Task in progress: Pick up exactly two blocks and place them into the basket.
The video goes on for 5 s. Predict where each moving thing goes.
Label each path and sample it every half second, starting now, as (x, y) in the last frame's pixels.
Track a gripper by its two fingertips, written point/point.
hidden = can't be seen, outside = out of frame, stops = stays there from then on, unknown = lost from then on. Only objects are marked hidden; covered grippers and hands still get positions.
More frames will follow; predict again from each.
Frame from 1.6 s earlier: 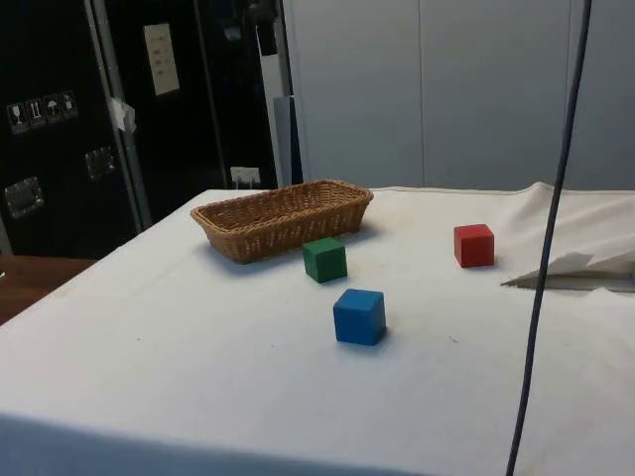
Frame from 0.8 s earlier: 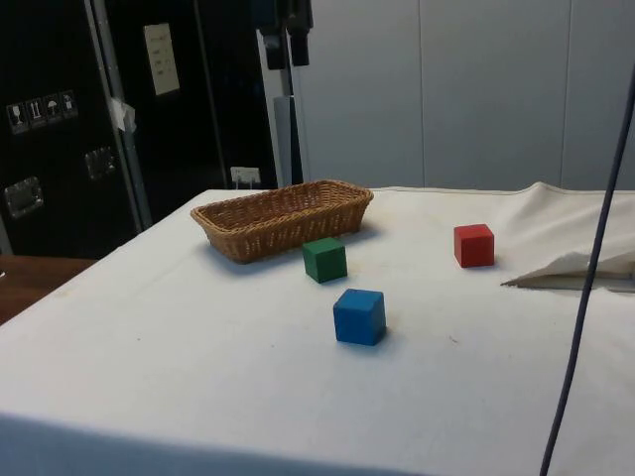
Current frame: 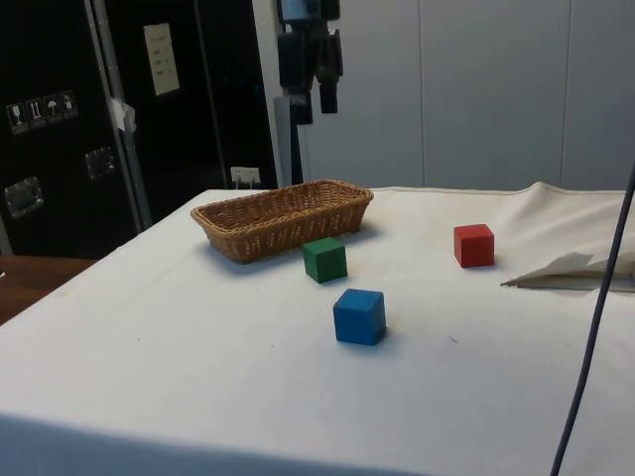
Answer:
blue cube: (359, 317) (359, 317) (359, 317) (359, 317) (359, 317) (359, 317) (359, 317) (359, 317) (362, 314) (356, 297) (336, 258)
black robot gripper: (302, 122)/(329, 111) (319, 171)/(345, 154) (337, 219)/(361, 197) (343, 253)/(366, 227) (345, 283)/(369, 255) (348, 313)/(372, 283) (349, 322)/(373, 293) (350, 325)/(372, 296) (354, 324)/(370, 303) (348, 307)/(363, 288) (327, 269)/(343, 251)

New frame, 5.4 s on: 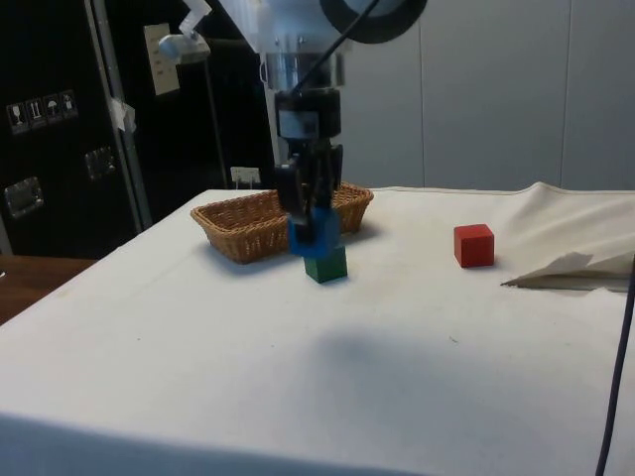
blue cube: (314, 233) (298, 224) (282, 215) (268, 207) (261, 199) (254, 192) (250, 196) (251, 206) (251, 212) (250, 218) (250, 221)
black robot gripper: (305, 242)/(321, 226) (290, 232)/(305, 218) (275, 223)/(289, 210) (261, 214)/(274, 202) (254, 207)/(267, 197) (247, 200)/(260, 190) (243, 205)/(256, 195) (245, 213)/(257, 202) (245, 209)/(260, 196) (246, 206)/(262, 191) (248, 194)/(266, 177)

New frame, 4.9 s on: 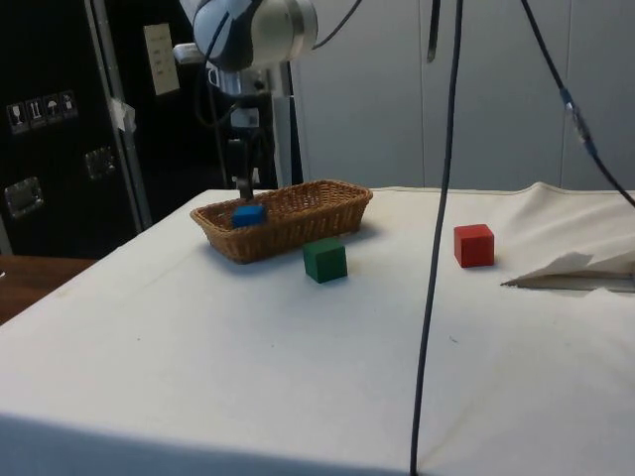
black robot gripper: (247, 199)/(265, 182) (251, 171)/(270, 158) (248, 173)/(267, 159) (263, 179)/(281, 167) (287, 198)/(301, 184) (299, 219)/(310, 202) (308, 234)/(315, 215) (317, 248)/(320, 227) (324, 258)/(324, 236) (320, 250)/(320, 229) (321, 252)/(321, 230)

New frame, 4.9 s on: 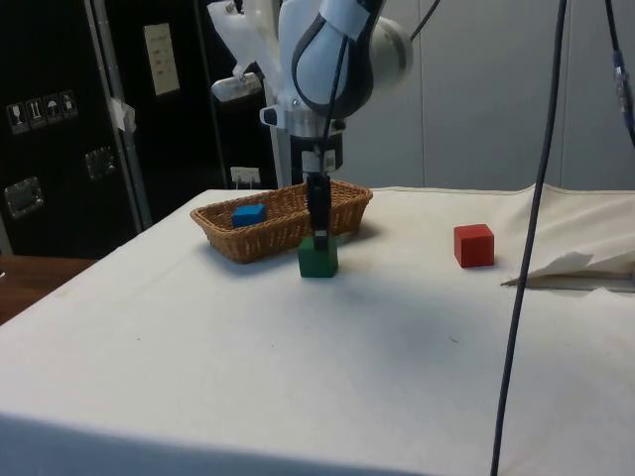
green cube: (319, 257) (319, 257) (319, 257) (319, 249) (317, 236) (309, 204) (302, 172) (302, 162) (305, 162) (307, 167) (306, 191)
black robot gripper: (320, 250)/(320, 228) (324, 261)/(323, 238) (312, 272)/(316, 249) (312, 263)/(318, 246) (310, 250)/(318, 237) (302, 216)/(311, 205) (295, 181)/(305, 173) (295, 173)/(306, 164) (297, 173)/(309, 164) (298, 179)/(311, 171) (296, 205)/(311, 195)

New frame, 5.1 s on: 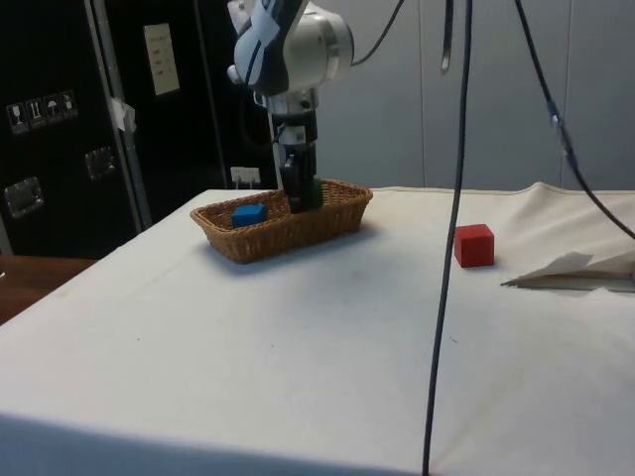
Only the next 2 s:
black robot gripper: (296, 210)/(311, 199) (293, 218)/(312, 200) (291, 207)/(309, 190) (288, 191)/(308, 176) (285, 179)/(307, 167)

